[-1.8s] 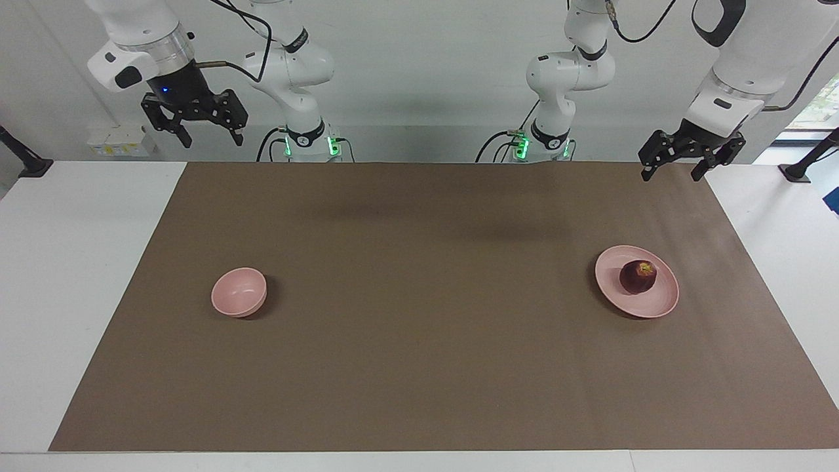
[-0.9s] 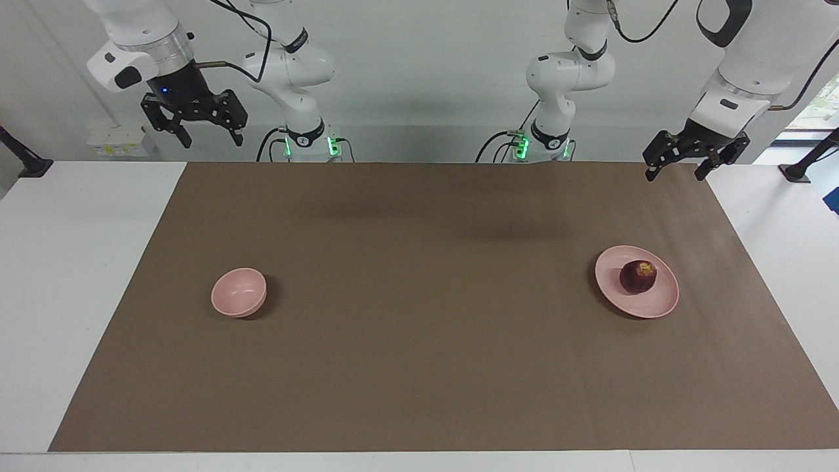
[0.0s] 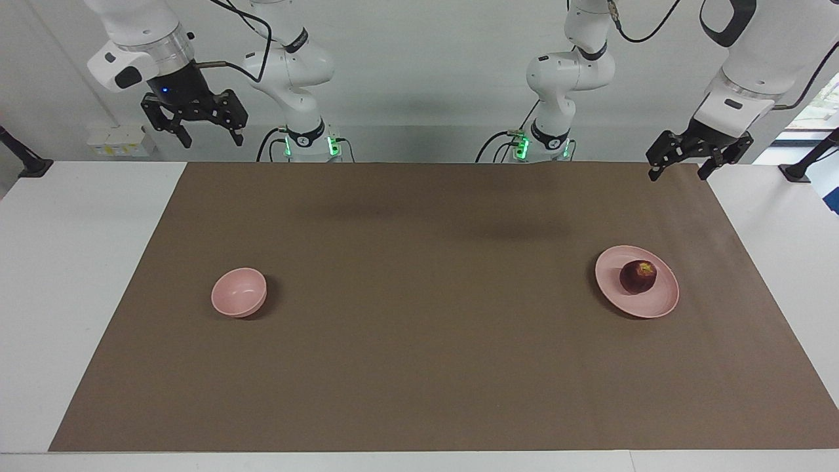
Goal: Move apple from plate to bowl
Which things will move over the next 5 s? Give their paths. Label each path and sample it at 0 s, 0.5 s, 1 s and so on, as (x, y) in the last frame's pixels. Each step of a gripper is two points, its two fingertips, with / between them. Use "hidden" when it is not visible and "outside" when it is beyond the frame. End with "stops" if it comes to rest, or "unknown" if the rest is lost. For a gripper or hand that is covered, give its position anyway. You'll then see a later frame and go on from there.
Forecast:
red apple: (638, 275) (638, 275) (638, 275) (638, 275) (638, 275) (638, 274) (636, 266) (615, 256) (567, 243) (506, 211) (457, 182)
robot's left gripper: (655, 177)/(701, 176) (674, 194)/(719, 194) (658, 224)/(701, 231) (630, 258)/(669, 267) (620, 276)/(656, 285) (620, 280)/(650, 287) (620, 272)/(650, 274) (604, 264)/(633, 263) (554, 250)/(580, 248) (488, 221)/(506, 212) (447, 196)/(459, 177)
robot's right gripper: (190, 144)/(238, 142) (190, 144)/(238, 142) (186, 140)/(234, 138) (206, 155)/(255, 151) (209, 158)/(258, 153) (208, 159)/(256, 153) (213, 163)/(261, 157) (236, 170)/(278, 153) (266, 169)/(301, 143) (323, 203)/(347, 175) (367, 212)/(380, 187)

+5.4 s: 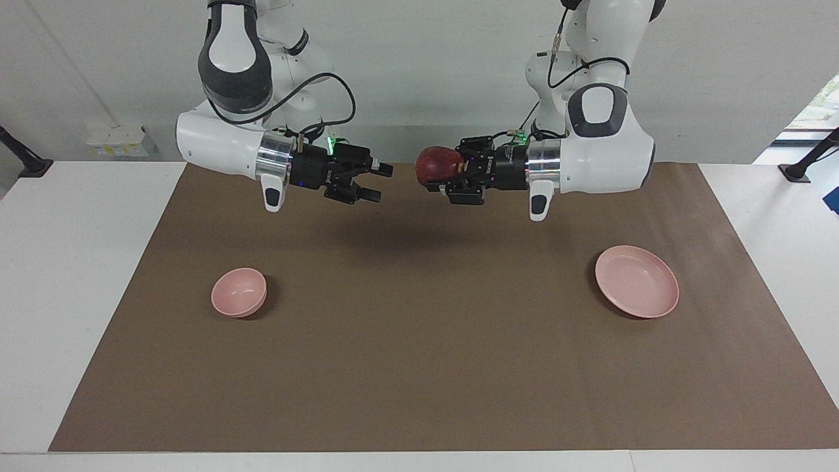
red apple: (438, 168) (411, 168) (391, 170) (384, 168) (357, 176) (294, 203) (245, 242) (231, 264) (229, 277) (233, 286) (236, 291)
robot's left gripper: (429, 185)/(437, 158) (400, 187)/(407, 157) (378, 190)/(382, 159) (375, 188)/(378, 156) (386, 191)/(391, 154) (406, 198)/(417, 170) (457, 234)/(468, 208) (518, 255)/(541, 238) (575, 245)/(613, 241) (613, 232)/(658, 236) (636, 211)/(683, 213)
robot's right gripper: (381, 196)/(392, 173) (386, 184)/(394, 164) (388, 183)/(396, 163) (390, 182)/(397, 165) (369, 188)/(377, 172) (291, 212)/(306, 202) (228, 252)/(258, 248) (204, 273)/(240, 270) (212, 284)/(246, 281) (217, 293)/(251, 290) (221, 298)/(254, 295)

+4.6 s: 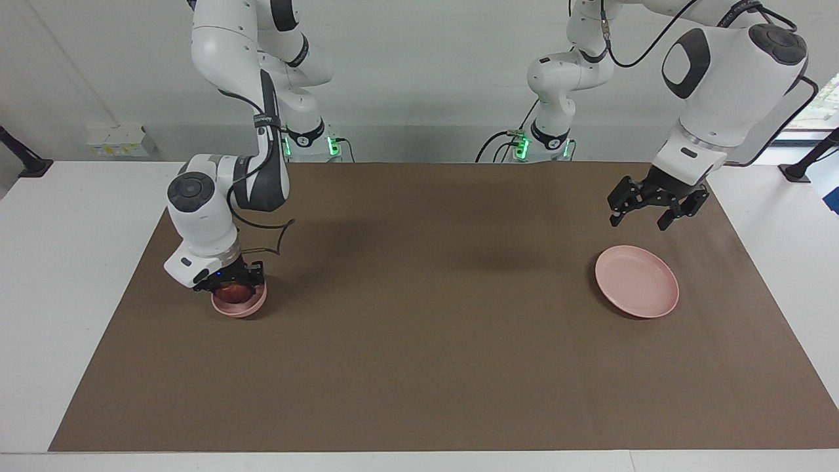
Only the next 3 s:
robot's left gripper: (615, 224)/(660, 227) (637, 210)/(684, 211) (632, 190)/(679, 193) (628, 184)/(675, 187) (627, 163)/(674, 166) (658, 164)/(703, 163) (658, 164)/(703, 163)
robot's right gripper: (218, 294)/(251, 291) (222, 298)/(254, 296) (218, 297)/(258, 295) (218, 285)/(259, 284) (210, 219)/(254, 219) (197, 153)/(243, 152) (195, 149)/(241, 149)

